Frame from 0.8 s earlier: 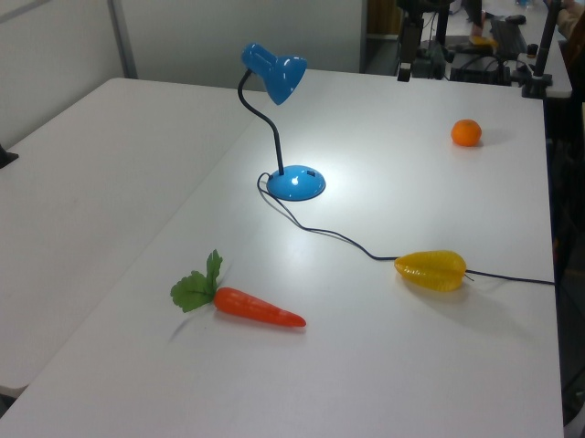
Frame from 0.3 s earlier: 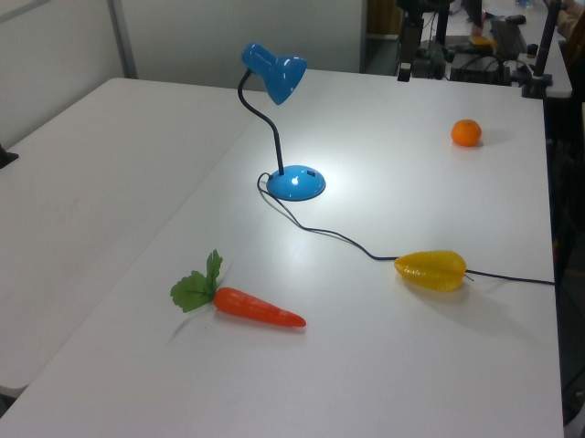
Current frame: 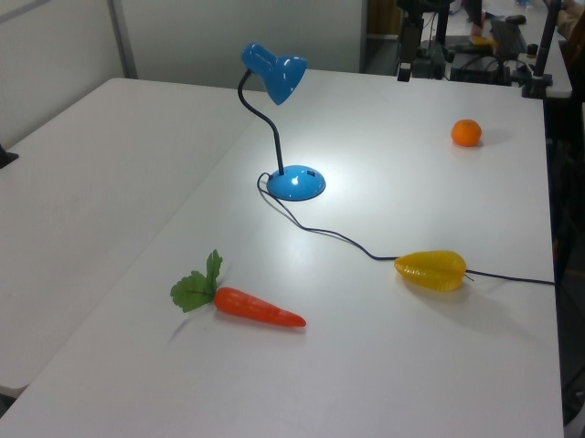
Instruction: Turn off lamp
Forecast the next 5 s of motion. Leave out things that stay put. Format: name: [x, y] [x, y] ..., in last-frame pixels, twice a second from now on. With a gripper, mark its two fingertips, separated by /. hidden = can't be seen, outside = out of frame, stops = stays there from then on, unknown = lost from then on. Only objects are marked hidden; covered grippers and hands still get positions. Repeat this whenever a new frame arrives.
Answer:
gripper: [406, 63]/[402, 79] [406, 65]/[402, 79] [405, 65]/[402, 80] [402, 70]/[399, 80] [400, 77]/[400, 79] [400, 86]/[400, 86] [396, 119]/[396, 119] [389, 147]/[389, 147] [374, 163]/[374, 163] [352, 161]/[352, 161] [333, 162]/[333, 163]

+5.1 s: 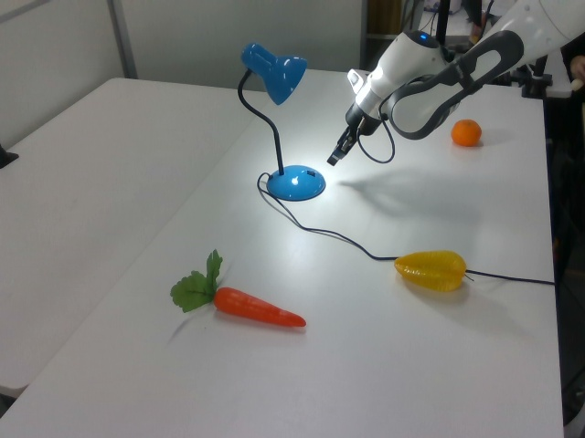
gripper: [331, 163]/[331, 164] [322, 167]/[322, 167] [314, 170]/[314, 170] [314, 172]/[314, 172] [314, 173]/[314, 173] [314, 174]/[314, 174] [314, 174]/[314, 174] [322, 180]/[321, 180] [345, 162]/[343, 168] [388, 118]/[380, 131] [433, 70]/[415, 83]

